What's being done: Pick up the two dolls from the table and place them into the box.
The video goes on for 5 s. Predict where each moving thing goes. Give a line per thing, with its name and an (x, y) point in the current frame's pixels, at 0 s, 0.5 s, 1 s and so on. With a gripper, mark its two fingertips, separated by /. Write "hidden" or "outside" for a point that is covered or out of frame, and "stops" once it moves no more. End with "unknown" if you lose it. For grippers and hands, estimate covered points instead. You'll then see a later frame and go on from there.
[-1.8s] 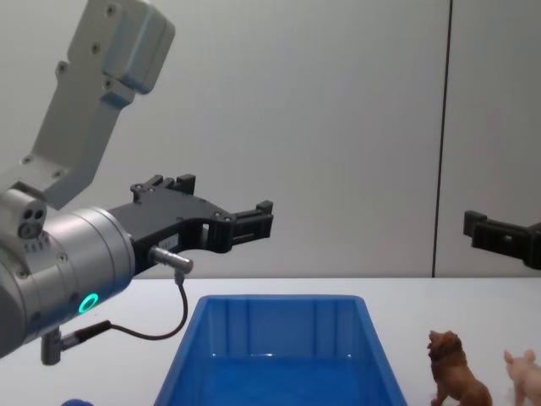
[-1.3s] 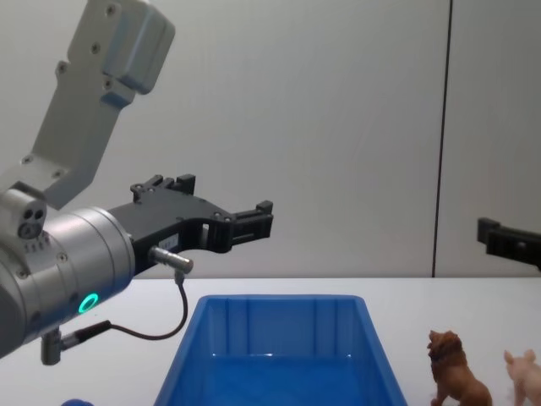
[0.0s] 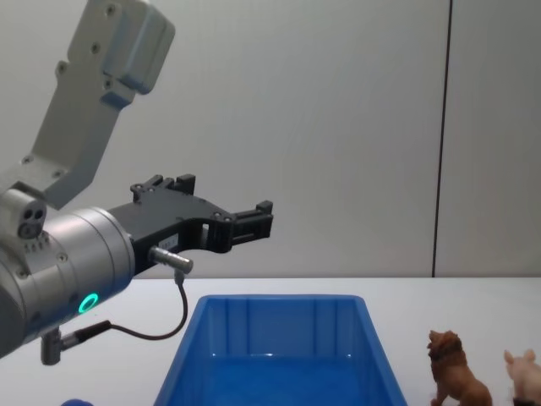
pink toy pig: (526, 378) (524, 374) (512, 322) (432, 271) (324, 351) (234, 392) stops
brown toy lion: (456, 374) (456, 374) (456, 374) (456, 374) (456, 374) (456, 374) (456, 374) (456, 374) (456, 374) (455, 373) (428, 370)
right gripper: (520, 404)/(539, 378) (526, 404)/(539, 386) (505, 353)/(537, 333) (423, 301)/(459, 283) (319, 286)/(354, 266) (279, 309)/(336, 277) (350, 299)/(412, 271) (402, 341)/(467, 314) (437, 382)/(498, 362) (447, 404)/(491, 393) (432, 390)/(464, 374)

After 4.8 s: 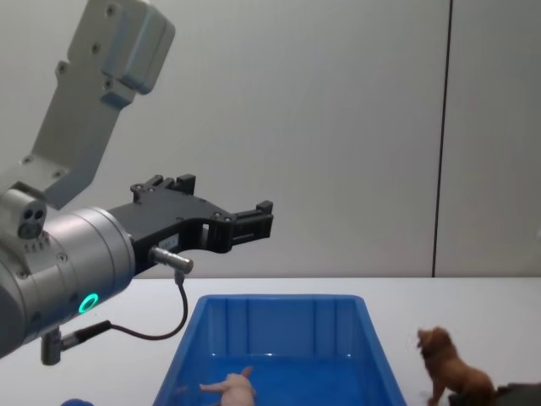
brown toy lion: (452, 371) (391, 367) (330, 362) (270, 358) (269, 366) (269, 375) (269, 381) stops
left gripper: (188, 184)/(265, 211) (188, 184)/(265, 211) (188, 184)/(265, 211) (188, 184)/(265, 211) (178, 188)/(256, 216) (168, 192)/(247, 221) (148, 208)/(228, 236) (88, 270)/(172, 295) (39, 330)/(126, 353) (42, 373)/(127, 393) (48, 391)/(122, 404)
right gripper: (455, 404)/(485, 390) (398, 367)/(432, 350) (342, 328)/(379, 310) (285, 289)/(326, 270) (336, 293)/(386, 272) (388, 297)/(445, 275) (431, 300)/(494, 277) (439, 300)/(502, 276) (446, 299)/(509, 276) stops

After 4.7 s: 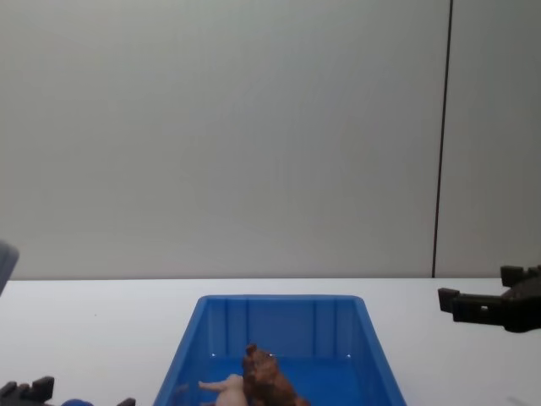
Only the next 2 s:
brown toy lion: (269, 381) (269, 381) (269, 381) (276, 385) (287, 390)
round blue toy: (77, 404) (79, 399) (102, 357) (168, 326) (217, 367)
left gripper: (45, 387)/(128, 404) (50, 393)/(118, 404) (78, 356)/(134, 363) (160, 267)/(214, 280) (226, 224)/(286, 245)

